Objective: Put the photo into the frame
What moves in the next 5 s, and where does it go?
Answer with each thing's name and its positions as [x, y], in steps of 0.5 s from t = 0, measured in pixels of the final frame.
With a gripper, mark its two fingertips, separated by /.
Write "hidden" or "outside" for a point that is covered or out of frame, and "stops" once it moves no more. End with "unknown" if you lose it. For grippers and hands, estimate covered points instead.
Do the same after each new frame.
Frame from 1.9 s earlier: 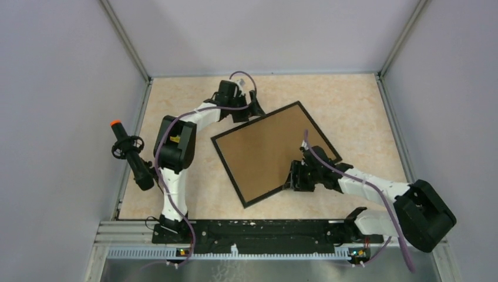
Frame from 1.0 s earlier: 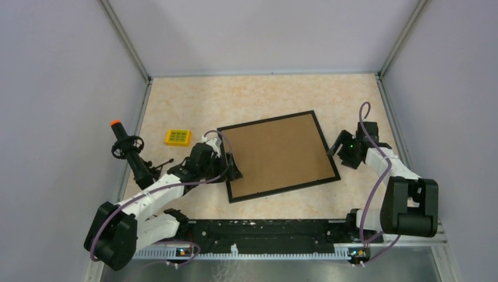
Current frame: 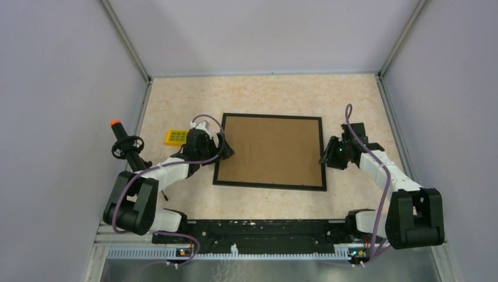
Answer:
robot's right gripper: [320, 162]/[327, 164] [324, 166]/[328, 167] [323, 162]/[327, 163] [332, 159]/[335, 161] [326, 163]/[330, 164] [326, 162]/[329, 163] [325, 163]/[328, 164] [325, 164]/[328, 165] [324, 164]/[326, 165] [320, 162]/[323, 162] [315, 141]/[324, 143]

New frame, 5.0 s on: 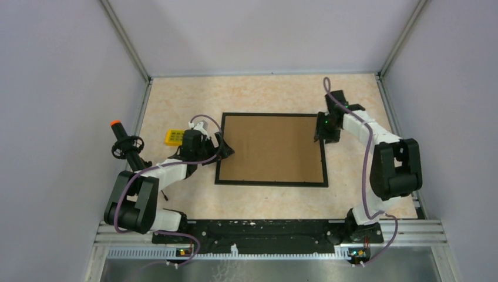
robot's right gripper: [315, 141]/[324, 142] [321, 136]/[324, 137] [322, 132]/[324, 133] [321, 131]/[323, 132] [322, 132]/[324, 132] [324, 134]/[327, 135] [326, 136]/[328, 137] [326, 137]/[330, 139] [324, 137]/[327, 139] [319, 133]/[323, 134] [301, 135]/[316, 135]

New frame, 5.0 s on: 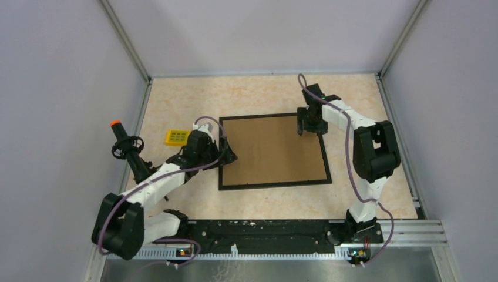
black picture frame with brown backing: [272, 150] [272, 150] [271, 149] [268, 143] [266, 141] [265, 142] [266, 146] [267, 146] [267, 146] [263, 144] [265, 143]
robot's left gripper: [219, 162]/[236, 157] [248, 213]/[269, 208] [251, 186]/[269, 176] [226, 148]/[243, 141] [226, 157]/[244, 153] [231, 163]/[248, 160] [226, 158]/[244, 155] [226, 158]/[243, 154] [226, 157]/[243, 153] [224, 158]/[240, 152] [223, 161]/[239, 154]
robot's right gripper: [303, 134]/[317, 134] [320, 146]/[331, 147] [319, 151]/[325, 153] [284, 189]/[289, 190] [299, 134]/[315, 141] [305, 148]/[316, 154] [310, 164]/[318, 167] [313, 170]/[316, 171] [310, 171]/[312, 172] [303, 172]/[306, 174] [297, 166]/[307, 168]

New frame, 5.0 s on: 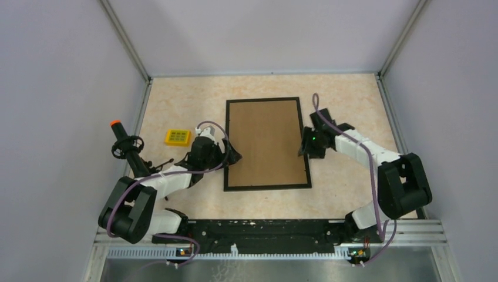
robot's right gripper: [300, 154]/[309, 157] [306, 142]/[309, 143] [304, 138]/[307, 139] [298, 136]/[303, 137] [299, 115]/[311, 117] [299, 114]/[304, 116] [298, 110]/[302, 111] [297, 110]/[301, 111] [291, 106]/[295, 105] [283, 105]/[293, 98] [284, 115]/[298, 111]

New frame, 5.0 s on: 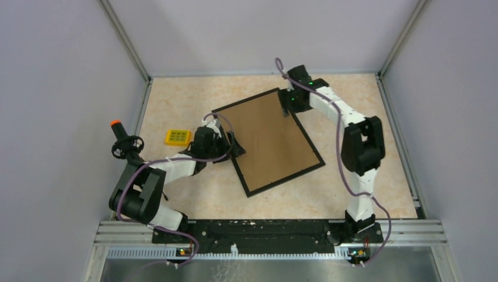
black picture frame with brown backing: [265, 139] [268, 138] [270, 145] [273, 153] stops
robot's left gripper: [229, 156]/[245, 151] [231, 152]/[247, 147] [230, 155]/[239, 152] [233, 161]/[235, 160] [234, 160]/[235, 160] [234, 160]/[235, 160] [234, 160]/[235, 160] [234, 160]/[236, 160] [234, 160]/[236, 160] [230, 162]/[236, 161] [248, 190]/[265, 193]
robot's right gripper: [286, 115]/[301, 111] [303, 136]/[314, 138] [303, 166]/[312, 167] [310, 135]/[320, 139] [316, 126]/[321, 127] [313, 125]/[317, 126] [311, 126]/[315, 127] [309, 125]/[313, 126] [306, 125]/[309, 125] [298, 116]/[307, 117] [308, 141]/[316, 143]

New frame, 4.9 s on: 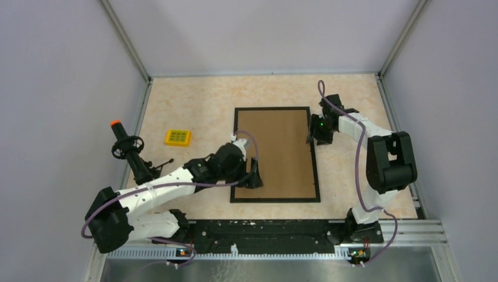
black picture frame with brown backing: [274, 153] [274, 153] [275, 147] [275, 130] [276, 130] [276, 133] [275, 142] [274, 145] [278, 143] stops
robot's left gripper: [244, 181]/[262, 183] [273, 221]/[287, 224] [259, 194]/[273, 192] [232, 161]/[249, 158] [231, 163]/[249, 160] [234, 158]/[250, 156] [224, 154]/[234, 152] [224, 150]/[224, 150] [228, 149]/[228, 149] stops
robot's right gripper: [308, 142]/[317, 144] [312, 142]/[314, 142] [315, 148]/[317, 149] [282, 179]/[293, 179] [310, 110]/[327, 117] [320, 121]/[332, 127] [317, 155]/[331, 160] [317, 165]/[330, 169] [326, 154]/[333, 157] [332, 155]/[335, 157] [333, 154]/[335, 156]

